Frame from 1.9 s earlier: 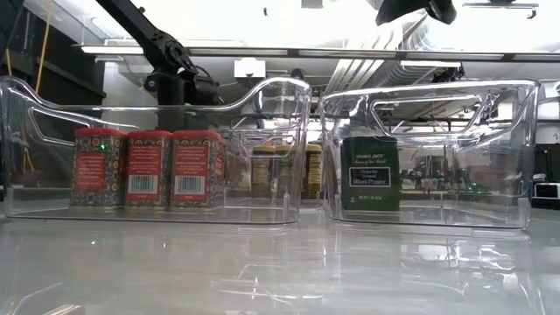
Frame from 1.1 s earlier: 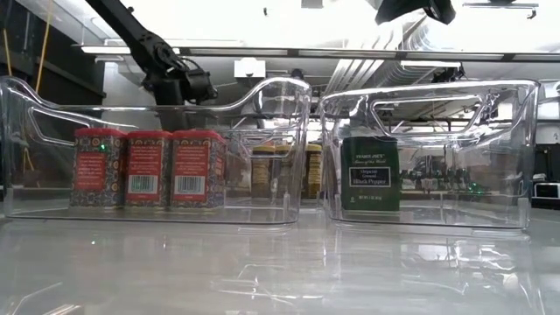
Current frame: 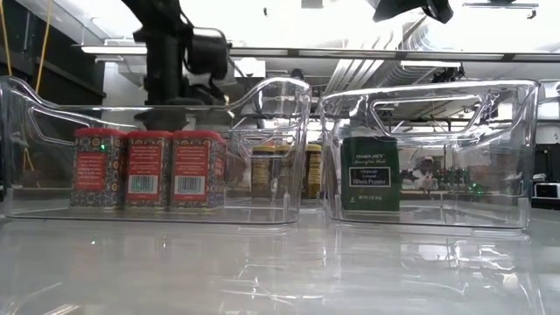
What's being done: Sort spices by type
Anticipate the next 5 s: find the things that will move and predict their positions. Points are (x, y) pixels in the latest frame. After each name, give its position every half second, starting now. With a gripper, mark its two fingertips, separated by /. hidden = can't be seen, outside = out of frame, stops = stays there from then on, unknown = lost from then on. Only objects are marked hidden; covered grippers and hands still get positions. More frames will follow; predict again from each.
robot's left gripper: (168, 162)/(168, 162) (164, 141)/(164, 141) (155, 147)/(165, 143) (125, 160)/(156, 157) (141, 156)/(174, 151) (141, 158)/(173, 154) (151, 162)/(191, 149) (130, 174)/(173, 168) (124, 202)/(169, 201) (122, 203)/(166, 204) (128, 203)/(171, 203)

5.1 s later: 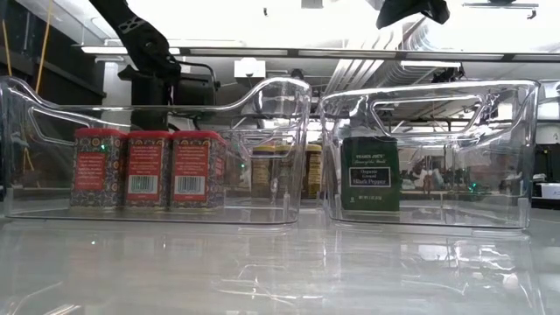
red patterned spice tin: hidden hidden hidden hidden (255, 18) (259, 26) (265, 40) (278, 51) (279, 50) (278, 46) (287, 39)
robot's left gripper: (128, 203)/(171, 203) (127, 202)/(169, 202) (162, 170)/(191, 167) outside (258, 13)/outside (287, 35)/(282, 26) (278, 54)/(278, 59) (292, 56)/(295, 60) (293, 55)/(294, 58) (281, 46)/(283, 52) (258, 48)/(260, 53)
robot's right gripper: (375, 28)/(375, 28) (375, 28)/(375, 28) (375, 28)/(375, 28) outside outside outside/(292, 21) outside/(305, 41) (266, 26)/(292, 64) (267, 40)/(285, 65) (270, 38)/(285, 60) (272, 34)/(286, 55)

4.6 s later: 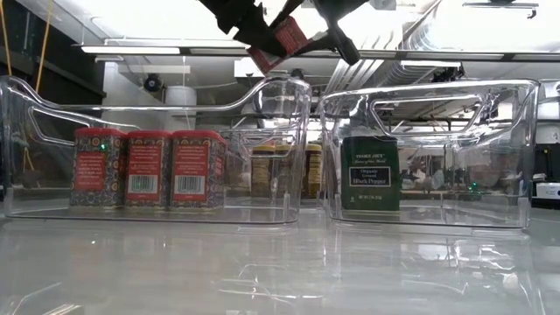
red patterned spice tin: (277, 45) (289, 38) (301, 31) (288, 30) (267, 64) (265, 120) (265, 160) (268, 170) stops
red patterned spice tin: (148, 170) (148, 170) (148, 170) (148, 170) (148, 170) (151, 170) (152, 169) (156, 168) (162, 170) stops
red patterned spice tin: (197, 171) (197, 171) (197, 171) (197, 171) (197, 171) (199, 171) (203, 168) (213, 166) (222, 171) stops
clear plastic bin: (155, 157) (155, 157) (155, 157) (155, 157) (155, 157) (159, 157) (166, 157) (172, 157) stops
clear plastic bin: (429, 156) (429, 156) (429, 156) (429, 156) (429, 156) (429, 156) (436, 156) (448, 156) stops
robot's left gripper: (276, 52)/(278, 57) (251, 43)/(253, 47) (190, 29)/(195, 32) (177, 33)/(187, 35) (173, 40)/(184, 43) (172, 41)/(184, 45) (172, 41)/(184, 45) (172, 41)/(184, 45) (173, 44)/(184, 46) (155, 71)/(157, 62) (98, 84)/(98, 84)
robot's right gripper: (272, 38)/(287, 59) (272, 30)/(286, 52) (290, 22)/(304, 44) outside/(294, 31) (245, 61)/(278, 76) (250, 120)/(285, 128) (245, 160)/(280, 167) (227, 128)/(286, 142) (230, 89)/(279, 106) (288, 109)/(289, 109) (295, 114)/(295, 114)

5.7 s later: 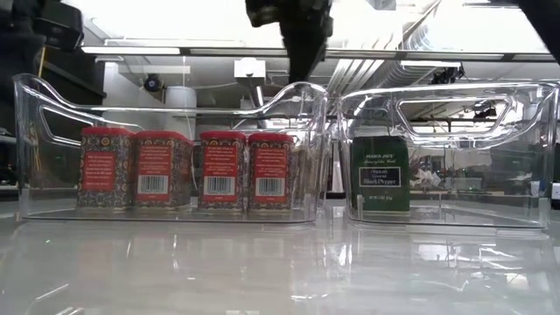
red patterned spice tin: (270, 171) (277, 171) (283, 171) (285, 171) (282, 171) (281, 171) (287, 171) stops
red patterned spice tin: (106, 168) (115, 168) (124, 169) (130, 169) (135, 169) (140, 169) (148, 170) stops
red patterned spice tin: (162, 170) (170, 170) (177, 170) (182, 170) (184, 170) (188, 171) (196, 171) stops
red patterned spice tin: (222, 171) (229, 171) (235, 171) (237, 171) (234, 171) (234, 171) (241, 171) stops
green black pepper tin: (380, 174) (381, 174) (383, 174) (386, 174) (391, 174) (396, 174) stops
clear plastic bin: (171, 157) (180, 158) (189, 158) (198, 158) (206, 158) (215, 159) (222, 159) stops
clear plastic bin: (448, 156) (450, 156) (452, 156) (458, 156) (465, 156) (472, 157) (479, 157) stops
robot's left gripper: (39, 118)/(39, 118) (72, 123)/(72, 123) (88, 124)/(88, 124) (104, 127)/(104, 127) (103, 137)/(103, 137) (120, 136)/(120, 136) (126, 69)/(126, 69) (204, 11)/(204, 11) (160, 28)/(160, 28) (157, 54)/(157, 54) (157, 56)/(157, 56)
robot's right gripper: (293, 94)/(293, 94) (281, 86)/(281, 86) (284, 123)/(284, 123) (279, 144)/(279, 144) (271, 132)/(271, 132) (243, 81)/(243, 81) (285, 56)/(285, 56) (360, 28)/(360, 28) outside (446, 5)/(446, 5) (437, 54)/(437, 54)

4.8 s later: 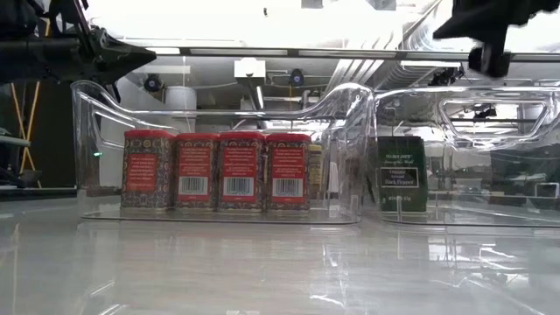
robot's left gripper: (157, 56)/(157, 56) (157, 56)/(157, 56) (155, 54)/(155, 54) (148, 50)/(148, 50) (146, 80)/(146, 80) (133, 68)/(133, 68) stops
robot's right gripper: (434, 34)/(434, 34) (449, 46)/(449, 46) (447, 83)/(447, 83) (444, 93)/(444, 93) (442, 81)/(442, 81) (430, 84)/(430, 84) stops

